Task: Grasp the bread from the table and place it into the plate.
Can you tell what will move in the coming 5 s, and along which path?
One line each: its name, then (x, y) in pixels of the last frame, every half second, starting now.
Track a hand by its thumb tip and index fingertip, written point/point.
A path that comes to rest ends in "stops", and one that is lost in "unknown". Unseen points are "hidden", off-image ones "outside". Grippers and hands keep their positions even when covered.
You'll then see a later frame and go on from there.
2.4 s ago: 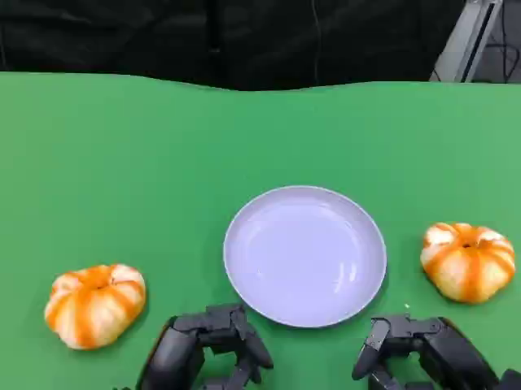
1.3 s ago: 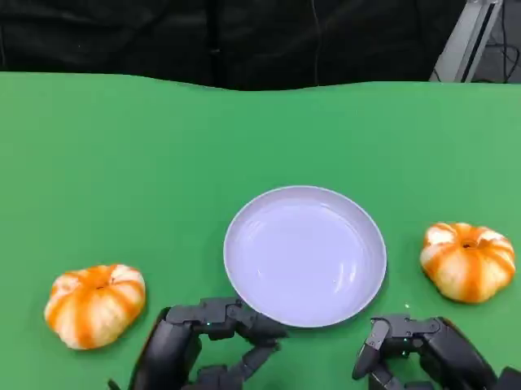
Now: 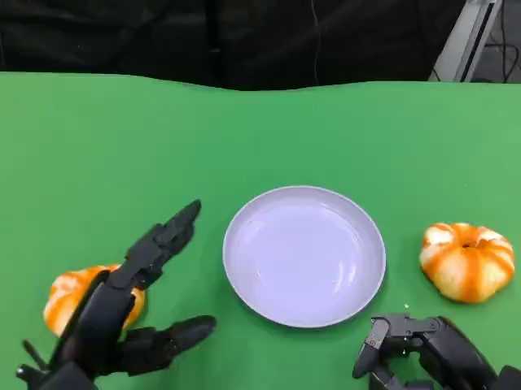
orange-striped bread roll: (95, 306) (95, 306) (95, 306) (96, 305) (97, 301) (99, 298) (98, 299) (99, 300) (113, 296) (128, 292) (161, 280)
left robot hand: (215, 322)/(199, 202) (172, 315)/(150, 207) (141, 312)/(115, 216) (130, 320)/(107, 238) (131, 322)/(110, 251) (131, 316)/(116, 254) (129, 314)/(120, 261) (129, 314)/(121, 263) (140, 318)/(132, 266) (150, 322)/(144, 269) (184, 315)/(175, 261)

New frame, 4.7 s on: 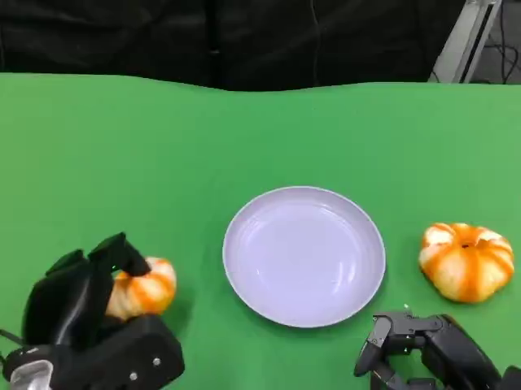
orange-striped bread roll: (134, 291) (179, 272) (218, 251) (258, 247) (276, 249) (289, 254) (294, 254) (293, 266) stops
left robot hand: (155, 323)/(148, 271) (203, 310)/(192, 255) (239, 290)/(234, 233) (275, 283)/(274, 229) (291, 280)/(296, 230) (301, 278)/(312, 231) (306, 274)/(322, 224) (316, 259)/(326, 189) (310, 230)/(319, 156) (287, 238)/(294, 157) (263, 261)/(264, 174)
right robot hand: (373, 376)/(357, 375) (372, 376)/(356, 375) (367, 376)/(350, 375) (364, 377)/(347, 375) (360, 379)/(343, 378) (357, 381)/(339, 381) (355, 381)/(337, 381) (352, 381)/(333, 380) stops

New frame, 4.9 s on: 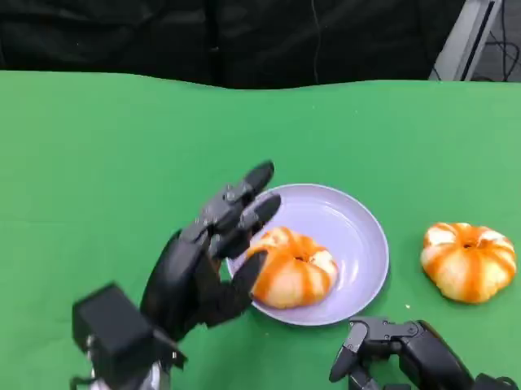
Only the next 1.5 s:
left robot hand: (265, 252)/(271, 163) (251, 298)/(238, 217) (244, 336)/(252, 294) (253, 371)/(263, 350)

